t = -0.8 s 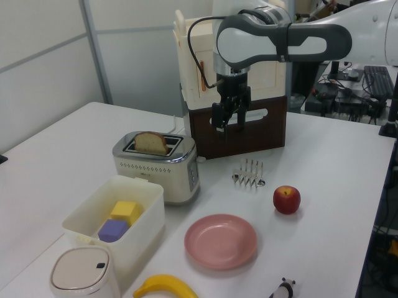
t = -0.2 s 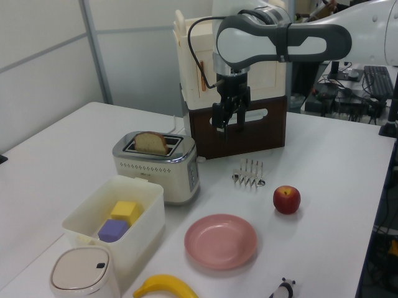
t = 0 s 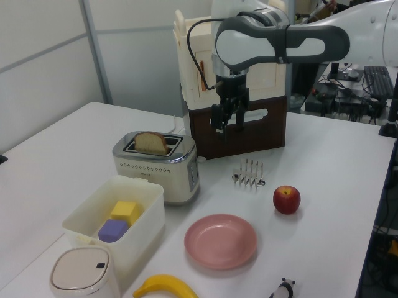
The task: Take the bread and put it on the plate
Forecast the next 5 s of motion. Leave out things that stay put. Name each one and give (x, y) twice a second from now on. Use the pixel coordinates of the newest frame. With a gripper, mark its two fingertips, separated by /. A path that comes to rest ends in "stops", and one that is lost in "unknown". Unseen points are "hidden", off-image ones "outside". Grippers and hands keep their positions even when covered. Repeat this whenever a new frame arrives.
slice of bread: (152, 155) (152, 155) (152, 155) (152, 155) (151, 156) (152, 136) (153, 108) (185, 133) (215, 174) (229, 219) (221, 238)
gripper: (239, 126)/(222, 139) (206, 119)/(189, 132) (177, 128)/(158, 139) (166, 132)/(147, 142) (155, 136)/(149, 140) (154, 131)/(152, 132) (157, 85)/(155, 86) (186, 99)/(184, 99) (210, 152)/(209, 153) (223, 194)/(221, 195) (210, 220)/(208, 221)

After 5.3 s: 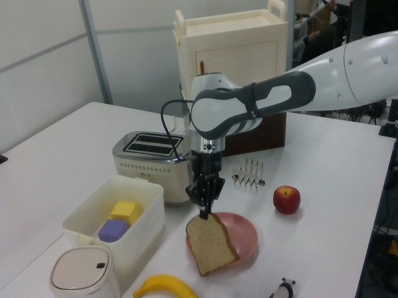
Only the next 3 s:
slice of bread: (211, 244) (215, 226) (218, 218) (217, 228) (218, 235) (224, 240) (224, 240)
pink plate: (222, 240) (226, 233) (226, 233) (225, 235) (221, 241) stops
gripper: (204, 218)/(203, 219) (206, 198)/(204, 198) (210, 192)/(208, 192) (209, 206)/(207, 206) (215, 205)/(201, 211) (220, 194)/(201, 205) (221, 154)/(202, 170)

